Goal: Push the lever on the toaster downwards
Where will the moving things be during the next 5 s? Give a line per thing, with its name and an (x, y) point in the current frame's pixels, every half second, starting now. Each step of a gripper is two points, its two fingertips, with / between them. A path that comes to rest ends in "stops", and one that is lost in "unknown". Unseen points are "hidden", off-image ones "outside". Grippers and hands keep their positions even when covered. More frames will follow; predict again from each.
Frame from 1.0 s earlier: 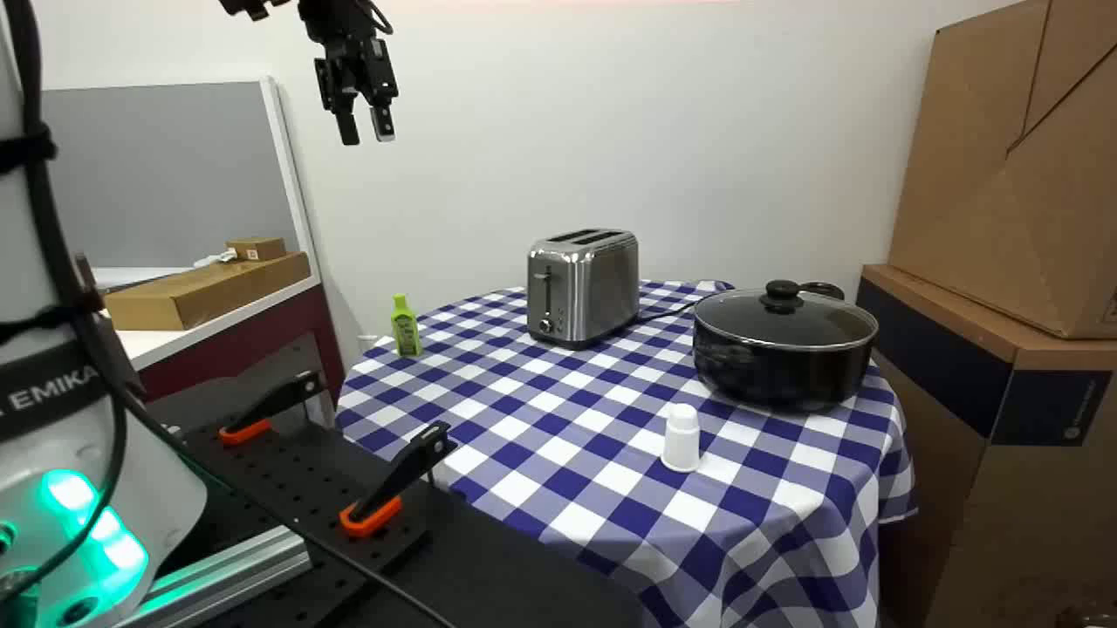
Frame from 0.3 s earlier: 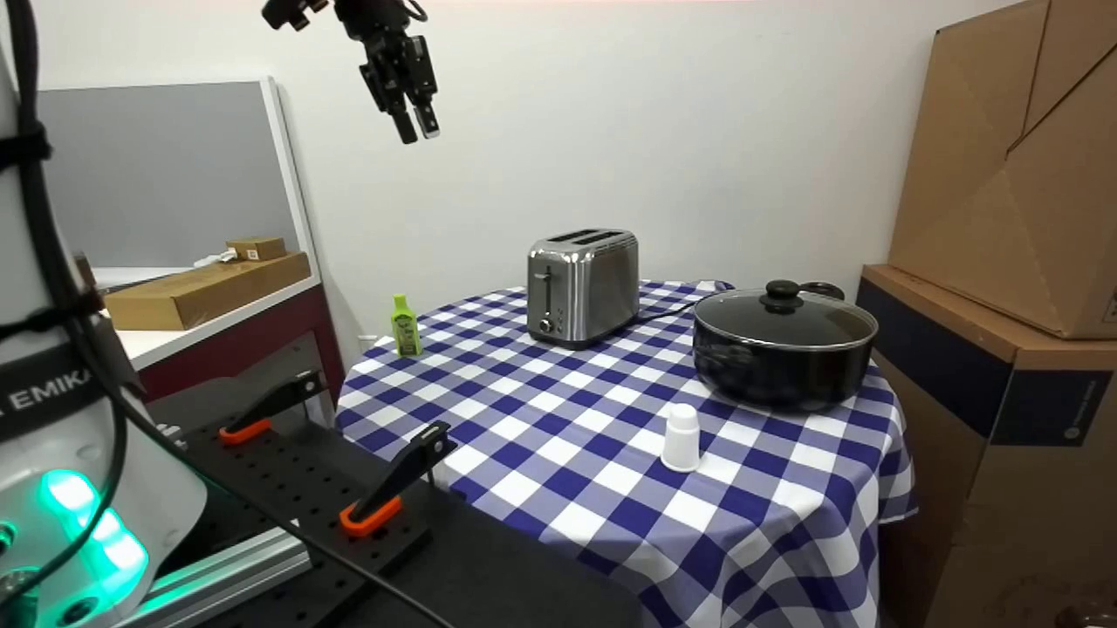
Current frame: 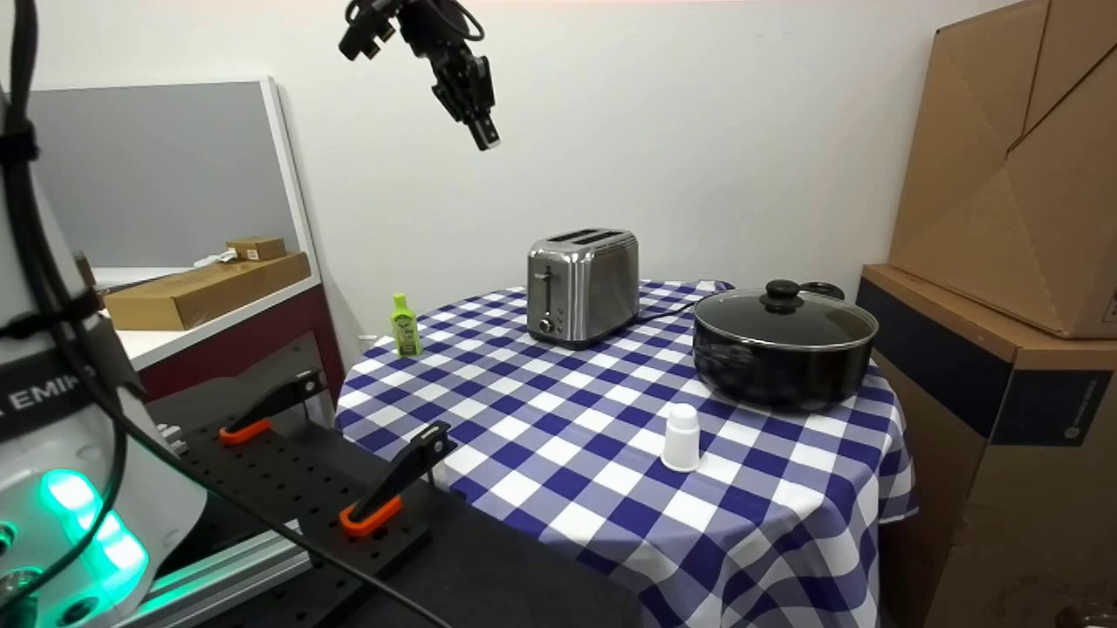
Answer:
black toaster lever: (541, 276) (541, 276) (541, 276) (541, 276) (541, 280) (542, 293) (543, 305) stops
gripper: (497, 147)/(489, 149) (540, 193)/(540, 193) (540, 236)/(539, 236) (550, 256)/(549, 256) (545, 274)/(545, 274) (547, 287)/(547, 287) (547, 305)/(546, 305) (546, 305)/(546, 305) (521, 303)/(521, 304) (507, 281)/(507, 281) (495, 239)/(487, 239)

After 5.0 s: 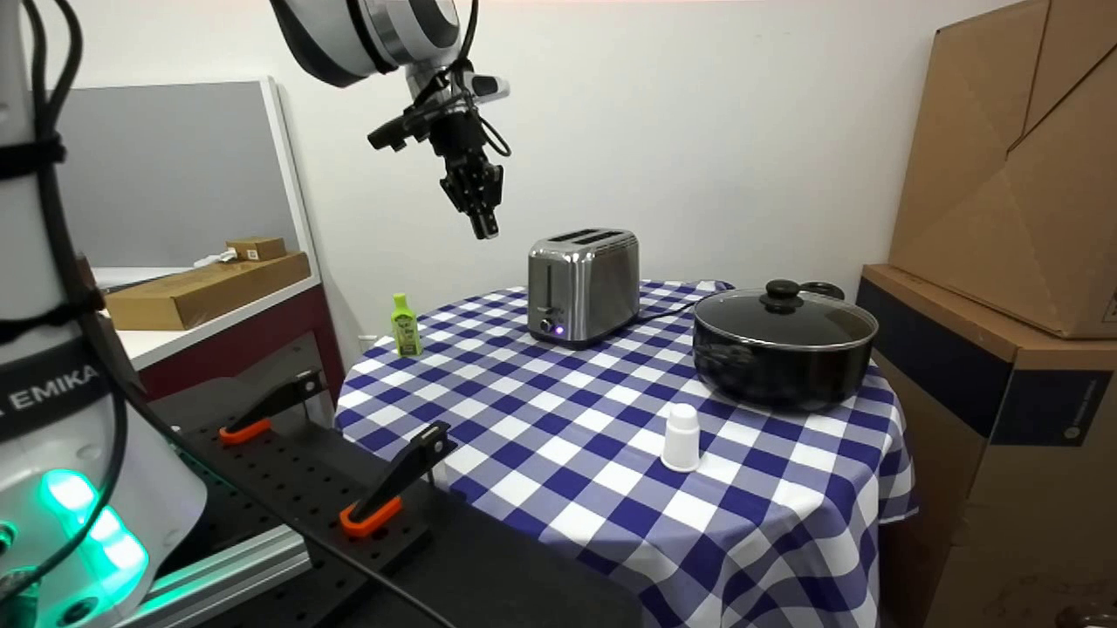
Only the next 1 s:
gripper: (495, 239)/(487, 239) (477, 211)/(450, 206) (507, 185)/(469, 182)

